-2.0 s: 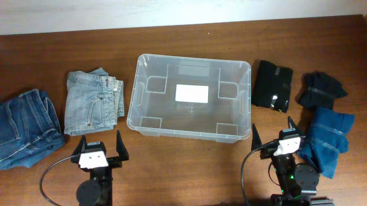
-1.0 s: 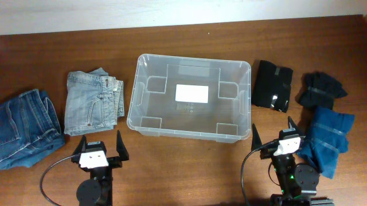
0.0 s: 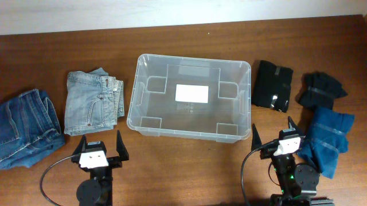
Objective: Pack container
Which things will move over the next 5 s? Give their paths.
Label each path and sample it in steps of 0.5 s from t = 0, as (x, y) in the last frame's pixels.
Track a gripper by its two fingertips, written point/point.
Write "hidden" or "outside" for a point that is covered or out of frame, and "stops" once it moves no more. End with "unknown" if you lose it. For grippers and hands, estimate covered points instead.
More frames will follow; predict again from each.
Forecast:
right gripper: (253, 124)/(289, 116) (253, 124)/(289, 116) (253, 124)/(289, 116) (253, 124)/(289, 116) (253, 124)/(289, 116) (253, 124)/(289, 116) (253, 124)/(289, 116) (255, 125)/(285, 119) (258, 131)/(275, 126) (261, 136)/(264, 133) (261, 143)/(264, 140)

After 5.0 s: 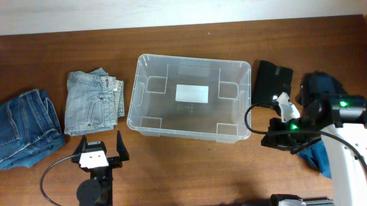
blue taped garment: (326, 139) (326, 139) (326, 139) (326, 139) (326, 139) (326, 139) (326, 139) (326, 139) (326, 139) (321, 137) (311, 132)
right gripper: (261, 143)/(264, 140) (248, 143)/(250, 141) (238, 141)/(240, 139) (232, 134)/(235, 132) (232, 132)/(234, 130) (242, 129)/(244, 128) (300, 124)/(302, 120) outside (348, 129)/(344, 120) (330, 133)/(320, 123) (327, 132)/(316, 117)

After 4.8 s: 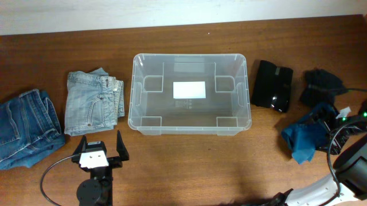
blue taped garment: (310, 132) (312, 132) (313, 131) (313, 131) (311, 136) (266, 114) (211, 85) (178, 90) (167, 91) (162, 95) (161, 99)
right gripper: (322, 130)/(311, 116) (335, 134)/(322, 118) (332, 136)/(321, 123) (321, 136)/(316, 127) (315, 139)/(313, 135) (269, 118)/(268, 113) (213, 90)/(213, 84) (180, 91)/(180, 85) (169, 92)/(169, 87) (163, 96)/(163, 91) (160, 100)/(160, 95)

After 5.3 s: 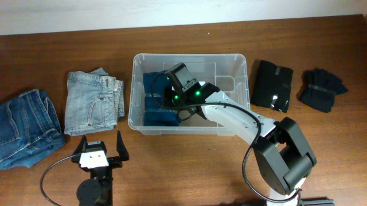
right gripper: (161, 101)/(161, 94) (155, 104)/(157, 87) (214, 90)/(211, 78) (272, 75)/(266, 68) (307, 80)/(298, 71) (300, 92)/(288, 79) (295, 94)/(284, 81) (288, 98)/(278, 88) (283, 99)/(276, 90) (280, 99)/(275, 91) (279, 98)/(276, 91)

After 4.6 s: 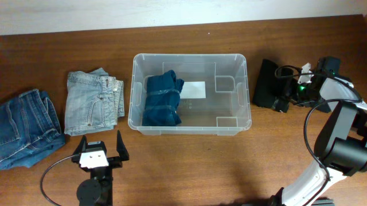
black rectangular taped garment: (273, 86) (273, 86) (274, 86) (282, 86) (270, 79) (241, 76) (209, 84) (206, 95) (214, 101) (217, 102) (218, 102)
right gripper: (279, 99)/(275, 91) (279, 98)/(276, 91) (279, 96)/(278, 92) (289, 87)/(288, 82) (276, 77)/(276, 73) (246, 73)/(246, 68) (214, 80)/(213, 75) (209, 93)/(209, 88) (216, 102)/(215, 96) (220, 107)/(218, 95) (221, 109)/(218, 90)

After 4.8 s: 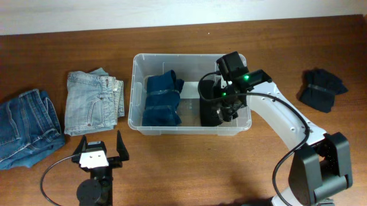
right gripper: (221, 112)/(218, 92) (222, 105)/(217, 87) (222, 98)/(217, 82) (226, 113)/(221, 97) (221, 93)/(214, 78) (278, 65)/(276, 56) (339, 85)/(329, 71) (347, 97)/(335, 83) (334, 98)/(323, 86) (329, 96)/(322, 87) (325, 90)/(322, 85)

